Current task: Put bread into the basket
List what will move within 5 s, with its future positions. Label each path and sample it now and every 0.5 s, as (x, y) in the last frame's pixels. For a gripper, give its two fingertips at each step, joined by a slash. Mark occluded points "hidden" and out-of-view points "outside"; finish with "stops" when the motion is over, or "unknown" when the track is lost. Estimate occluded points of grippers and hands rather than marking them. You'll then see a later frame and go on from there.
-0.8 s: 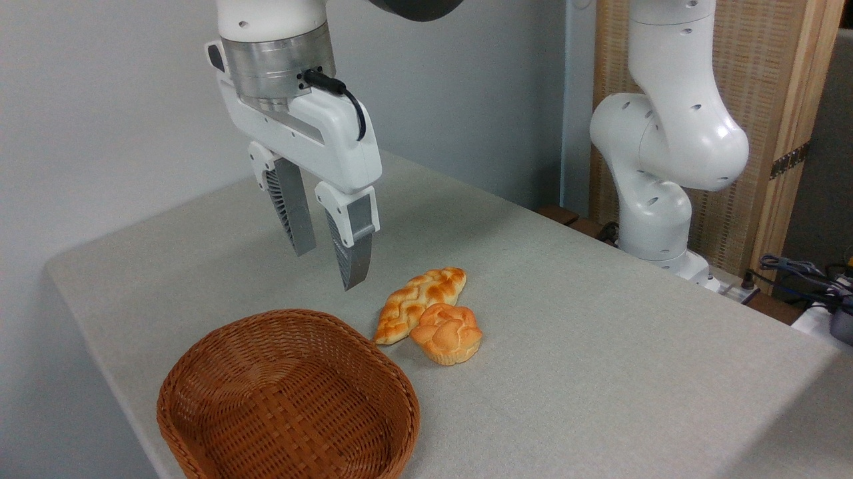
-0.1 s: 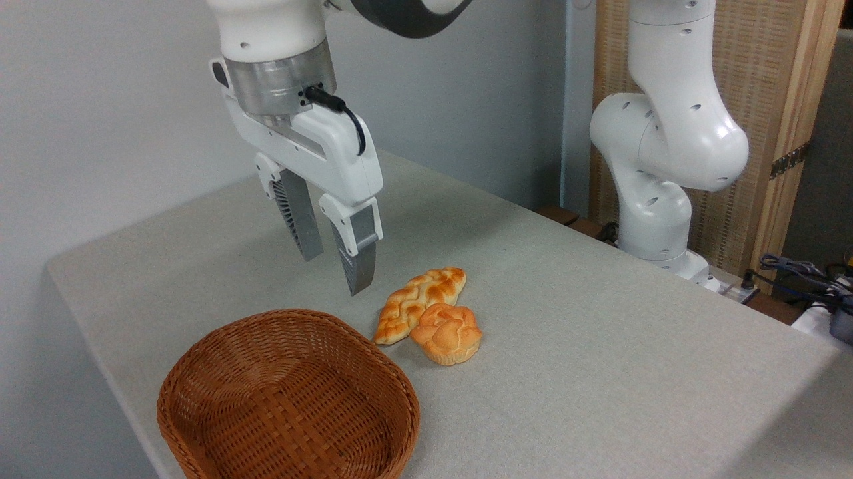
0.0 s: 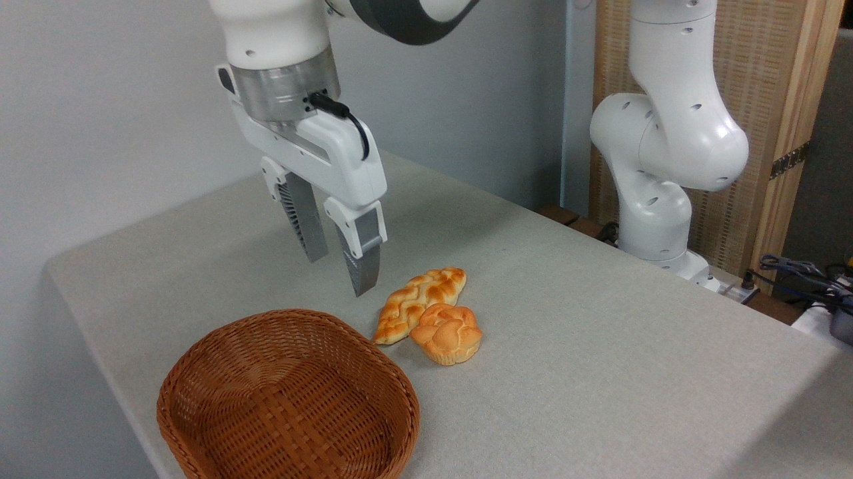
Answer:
round orange bread roll: (446, 334) (446, 334) (444, 333) (443, 334) (443, 335) (447, 336) (401, 298) (260, 321) (252, 332) (251, 355) (256, 378)
robot gripper: (317, 259)/(365, 293) (404, 293)/(447, 324) (439, 315)/(479, 349) (444, 325)/(474, 356) (446, 327)/(471, 354) (449, 324)/(468, 344) (404, 281)/(422, 299) (265, 305)/(284, 326) (259, 319)/(278, 342) (252, 321)/(276, 354) (274, 280)/(308, 324)

